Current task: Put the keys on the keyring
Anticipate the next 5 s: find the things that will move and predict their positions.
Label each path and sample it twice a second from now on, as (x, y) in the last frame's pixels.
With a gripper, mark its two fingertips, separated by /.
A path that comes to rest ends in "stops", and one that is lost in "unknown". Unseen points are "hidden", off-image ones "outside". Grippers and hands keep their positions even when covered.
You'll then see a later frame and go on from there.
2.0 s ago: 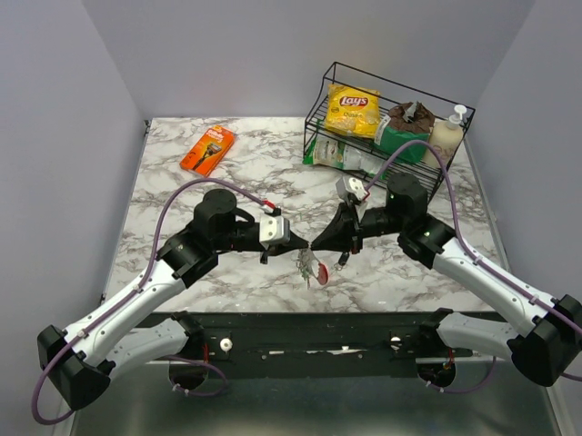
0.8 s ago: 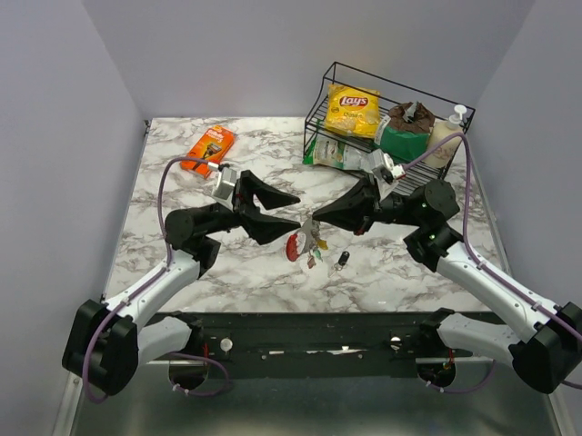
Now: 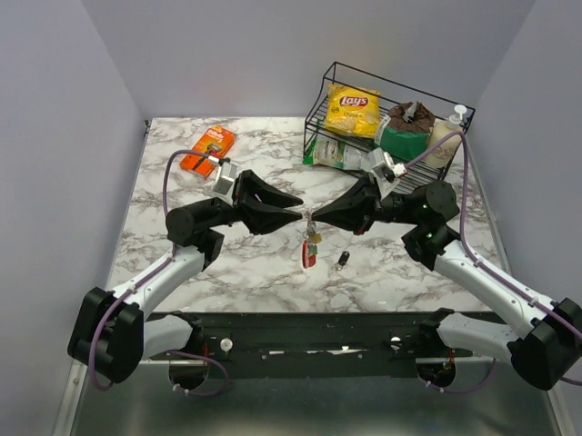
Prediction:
robot's left gripper: (302, 200)/(301, 212) (307, 199)/(307, 209) (313, 205)/(313, 211) (316, 203)/(316, 203) (316, 200)/(316, 200) (317, 220)/(317, 220) (313, 223)/(313, 223) (311, 226)/(311, 226) (312, 226)/(312, 226) (295, 202)/(303, 229) (300, 202)/(305, 223)
robot's right gripper: (313, 213)/(313, 213) (314, 213)/(314, 213) (315, 211)/(315, 211) (316, 218)/(315, 204) (314, 221)/(316, 198) (315, 211)/(319, 194) (316, 226)/(317, 207) (314, 224)/(314, 221) (313, 225)/(313, 225) (311, 217)/(311, 217) (309, 210)/(309, 210)

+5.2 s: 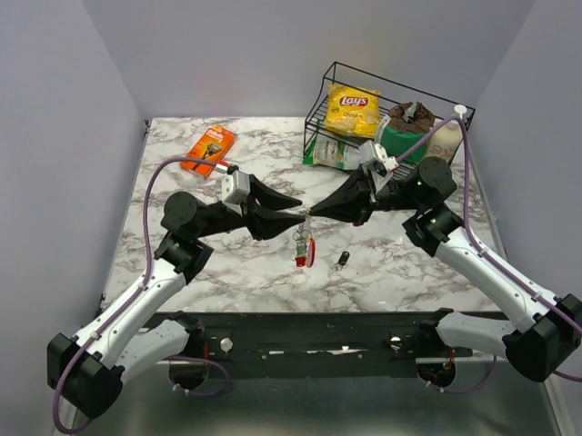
red-handled metal keyring with keys: (306, 242) (306, 237) (304, 232) (298, 227) (293, 232) (288, 233) (290, 232) (291, 234) (295, 245) (299, 254) (303, 255)
black-tagged key: (341, 262) (341, 262) (341, 262) (341, 262) (341, 262) (341, 262) (341, 262) (339, 259) (334, 250) (328, 241) (323, 240)
robot's left gripper: (302, 202)/(304, 215) (307, 209)/(307, 210) (306, 206)/(306, 206) (296, 206)/(296, 206) (281, 216)/(281, 216) (283, 217)/(283, 217) (284, 217)/(284, 217) (283, 217)/(283, 217) (283, 227)/(283, 227) (301, 243)/(301, 243) (307, 246)/(307, 246)
robot's right gripper: (310, 210)/(310, 210) (310, 209)/(310, 209) (310, 218)/(309, 204) (315, 220)/(322, 192) (326, 243)/(345, 235) (336, 264)/(352, 261) (339, 266)/(347, 265) (342, 264)/(342, 264) (337, 245)/(337, 245) (331, 236)/(331, 236) (325, 232)/(325, 232)

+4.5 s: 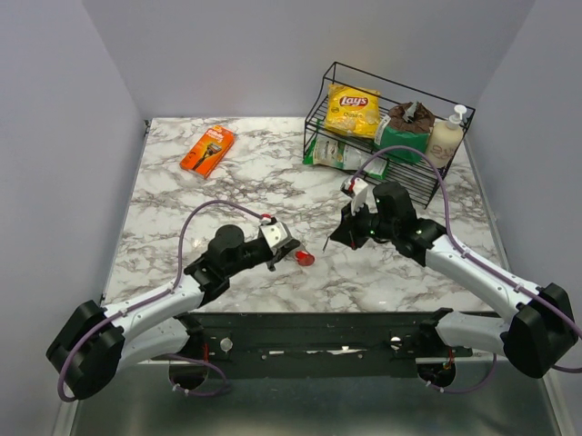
red-handled metal keyring with keys: (299, 254) (303, 255) (306, 256) (309, 257) (312, 257) (312, 257) (312, 258) (311, 259) (313, 260) (310, 267) (307, 272)
black-tagged key: (328, 241) (323, 240) (318, 240) (317, 242) (315, 245) (314, 246) (314, 246) (314, 246) (312, 249) (310, 255) (311, 260)
robot's left gripper: (300, 243)/(300, 243) (307, 246)/(307, 246) (309, 241)/(309, 241) (310, 238)/(310, 238) (312, 239)/(312, 239) (311, 241)/(311, 241) (310, 242)/(310, 242) (308, 244)/(308, 244) (308, 244)/(308, 244) (307, 251)/(307, 251) (308, 256)/(308, 256)
robot's right gripper: (331, 236)/(331, 236) (325, 233)/(325, 233) (320, 235)/(320, 235) (317, 241)/(317, 241) (316, 242)/(316, 242) (316, 241)/(316, 241) (316, 240)/(316, 240) (316, 240)/(316, 240) (316, 245)/(323, 228) (317, 253)/(317, 229) (314, 256)/(312, 241)

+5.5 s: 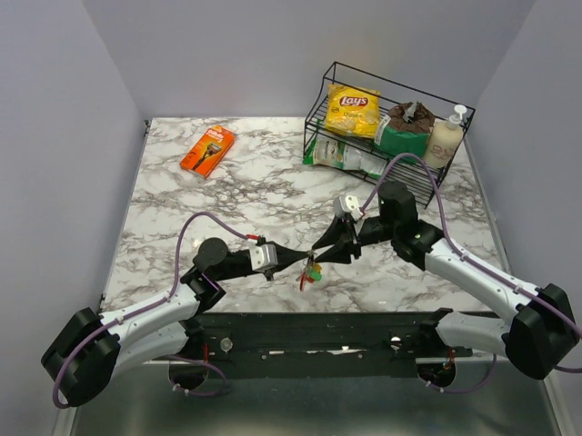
robot's left gripper: (309, 254)/(309, 254) (310, 252)/(310, 252) (311, 253)/(311, 253) (307, 230)/(311, 248) (308, 245)/(308, 259) (310, 248)/(310, 260) (313, 250)/(313, 256) stops

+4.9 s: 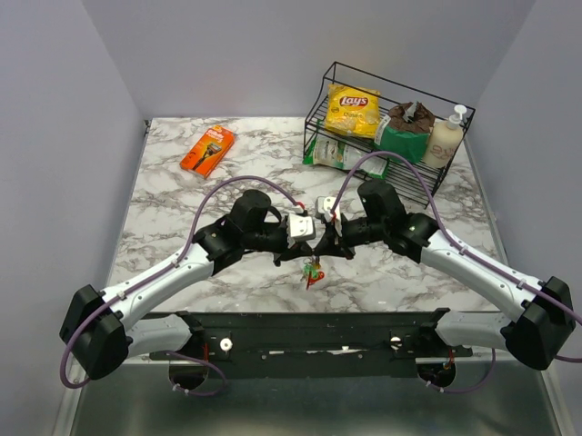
black-tagged key: (316, 260) (316, 258) (311, 251) stops
robot's left gripper: (314, 253)/(314, 253) (313, 254)/(313, 254) (309, 245)/(309, 245) (307, 238)/(307, 238) (308, 246)/(308, 246) (308, 245)/(308, 245) (308, 245)/(308, 245) (307, 245)/(307, 245) (305, 245)/(305, 245) stops
robot's right gripper: (313, 252)/(313, 252) (313, 255)/(313, 242) (313, 246)/(321, 215) (319, 236)/(330, 207) (321, 251)/(321, 221) (315, 250)/(314, 228) (314, 247)/(313, 238) (313, 244)/(313, 244) (312, 244)/(312, 244) (310, 245)/(310, 245) (320, 248)/(320, 222)

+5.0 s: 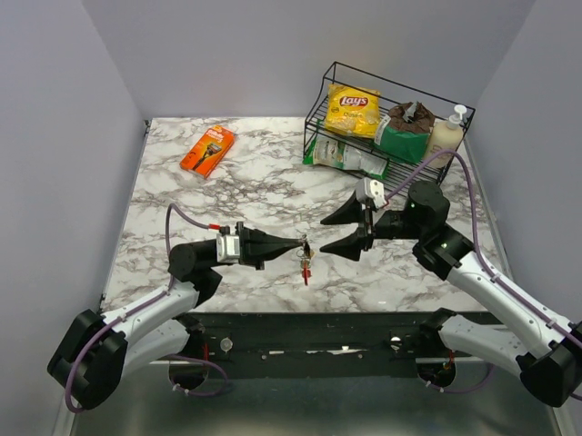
robot's left gripper: (302, 242)/(302, 242) (302, 241)/(302, 241) (302, 241)/(302, 241) (303, 242)/(303, 242) (304, 242)/(304, 242) (304, 242)/(304, 242) (305, 242)/(305, 245) (303, 212)/(305, 231) (307, 229)/(307, 241) (307, 239)/(307, 242) (310, 241)/(310, 241)
robot's right gripper: (320, 248)/(320, 222) (320, 251)/(321, 217) (318, 251)/(315, 220) (314, 246)/(309, 222) (307, 246)/(304, 231) (305, 241)/(304, 239) (304, 240)/(304, 240) (305, 236)/(305, 236) (308, 235)/(308, 235) (309, 237)/(309, 237) (309, 245)/(310, 227)

